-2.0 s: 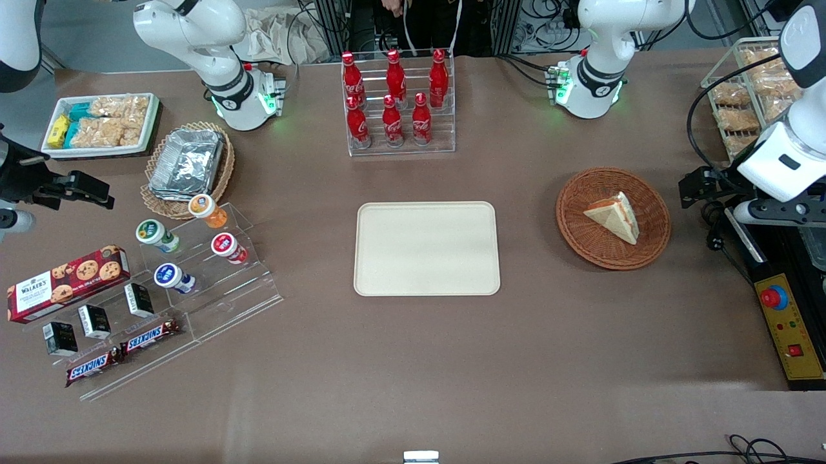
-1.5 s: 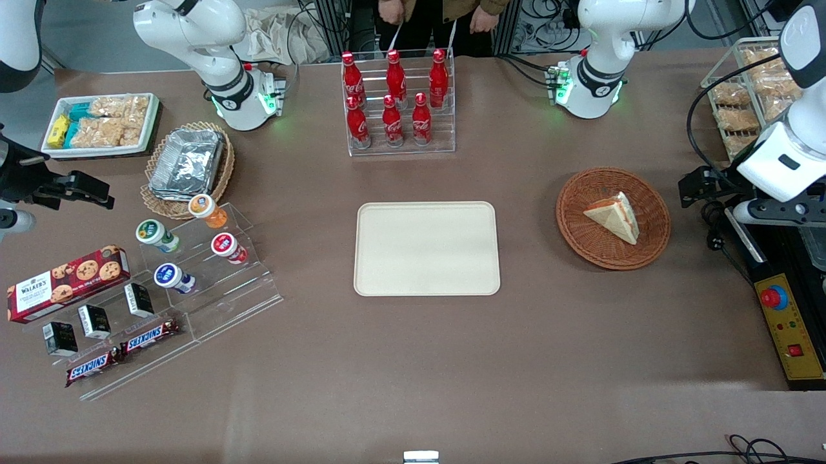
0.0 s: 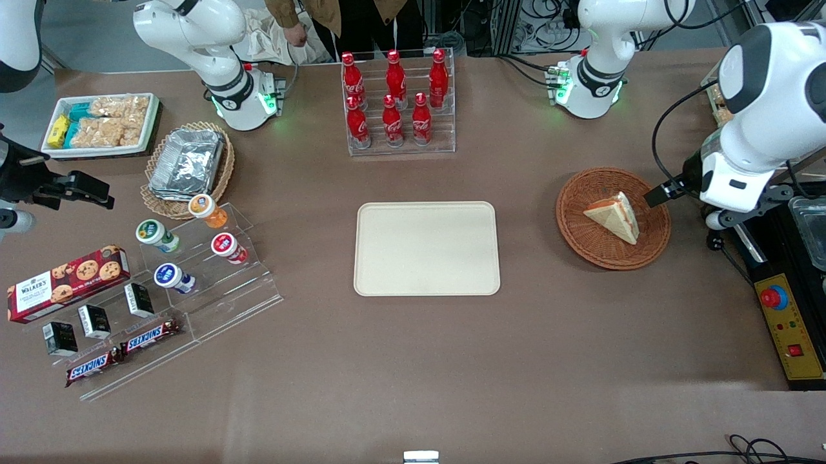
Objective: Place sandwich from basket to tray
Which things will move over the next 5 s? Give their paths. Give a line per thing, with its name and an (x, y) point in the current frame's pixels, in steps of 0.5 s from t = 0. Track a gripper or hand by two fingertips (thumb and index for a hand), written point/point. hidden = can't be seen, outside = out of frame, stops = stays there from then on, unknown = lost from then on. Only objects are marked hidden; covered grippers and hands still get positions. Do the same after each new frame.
triangular sandwich: (616, 217) (616, 217) (616, 217) (616, 217) (616, 217) (616, 217) (616, 217) (621, 217) (632, 214) (630, 214) (592, 219)
hand on the left: (303, 37)/(299, 46) (313, 40)/(308, 48) (316, 38)/(311, 45) (312, 42)/(308, 49) (317, 44)/(313, 52) (356, 34)/(352, 43) (404, 18)/(400, 28) outside outside outside outside
gripper: (651, 204)/(689, 185) (640, 211)/(667, 183) (626, 223)/(641, 193) (624, 220)/(635, 189) (617, 221)/(628, 191) (613, 220)/(622, 196) (613, 215)/(617, 205) (619, 216)/(622, 207) (633, 211)/(638, 202) (627, 207)/(637, 200) (584, 208)/(596, 203)

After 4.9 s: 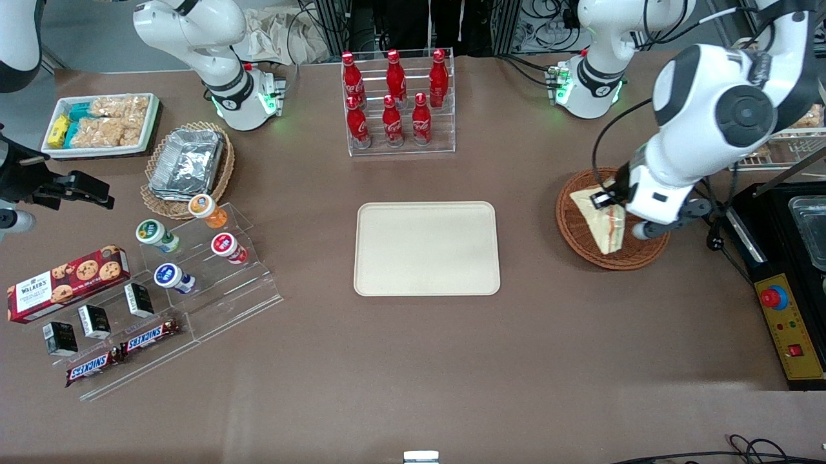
triangular sandwich: (603, 217) (553, 229) (523, 237) hidden hidden hidden hidden (484, 246) stops
gripper: (597, 207)/(608, 202) (543, 217)/(555, 213) (503, 225)/(514, 222) (491, 228)/(502, 226) (486, 233)/(497, 231) (482, 235)/(493, 234) (478, 236)/(497, 234) (471, 239)/(505, 234) (484, 234)/(522, 225) (536, 230)/(578, 219) (567, 236)/(610, 226)

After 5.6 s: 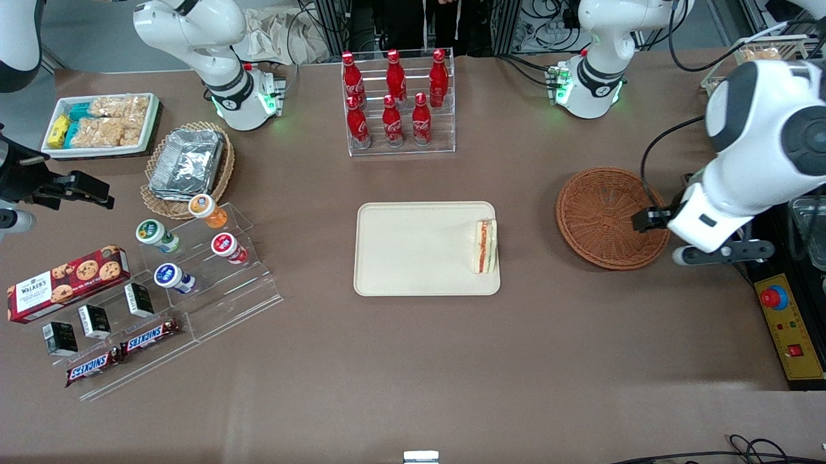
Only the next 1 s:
gripper: (642, 229)/(689, 224) (680, 221)/(732, 219) (695, 218)/(750, 217)

